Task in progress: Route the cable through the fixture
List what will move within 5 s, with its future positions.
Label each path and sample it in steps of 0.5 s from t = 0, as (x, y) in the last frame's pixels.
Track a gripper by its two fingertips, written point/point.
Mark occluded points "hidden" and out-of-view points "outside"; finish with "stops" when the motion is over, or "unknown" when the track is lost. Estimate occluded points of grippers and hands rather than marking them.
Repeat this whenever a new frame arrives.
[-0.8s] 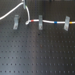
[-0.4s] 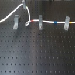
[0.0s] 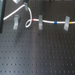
white cable with colored bands: (29, 21) (29, 20) (30, 20) (31, 20) (33, 20) (34, 19) (34, 20) (34, 20) (33, 19) (33, 20) (34, 19)
robot gripper: (27, 11)/(27, 9) (25, 7)/(25, 6) (22, 5)/(23, 4) (18, 4)/(18, 3) (13, 3)/(14, 2) (9, 3)/(10, 2) (8, 4)/(9, 3) (7, 5)/(8, 4) (8, 9)/(9, 8) (8, 9)/(9, 8) (7, 9)/(7, 7)

